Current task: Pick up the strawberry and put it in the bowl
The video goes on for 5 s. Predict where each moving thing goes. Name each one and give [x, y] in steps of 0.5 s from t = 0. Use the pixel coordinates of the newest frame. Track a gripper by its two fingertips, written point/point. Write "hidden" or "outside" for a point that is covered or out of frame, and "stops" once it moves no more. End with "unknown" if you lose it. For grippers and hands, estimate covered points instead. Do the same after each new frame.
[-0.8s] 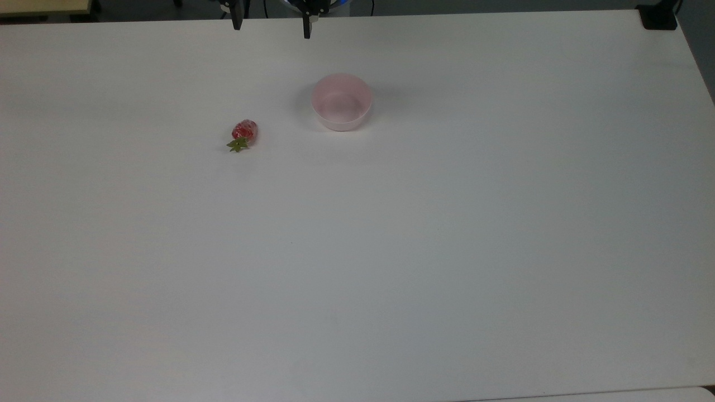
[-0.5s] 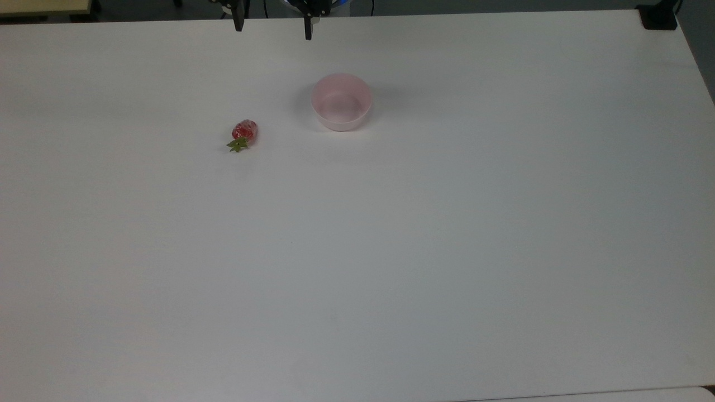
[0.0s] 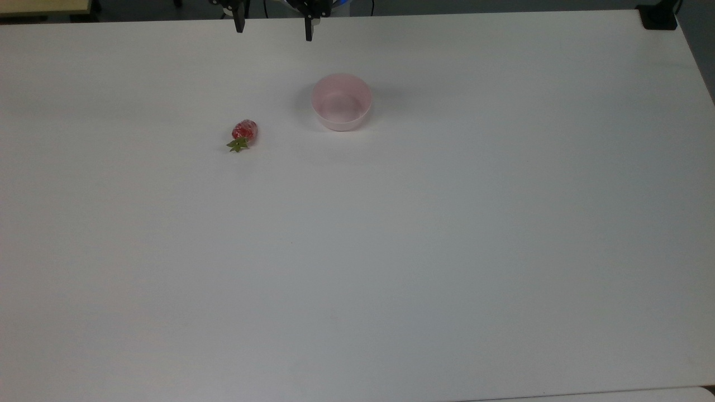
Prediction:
red strawberry: [244, 135] [244, 135] [244, 135] [244, 135] [244, 137] [267, 116] [311, 89] [337, 96] [343, 104] stops
black two-finger gripper: [240, 32]/[309, 41] [220, 61]/[282, 68] [207, 94]/[262, 100] [210, 124]/[259, 131] [226, 135]/[257, 141] [257, 118]/[279, 122] [301, 90]/[323, 93] [320, 95]/[352, 97] [310, 67]/[359, 74] [297, 20]/[360, 33] outside

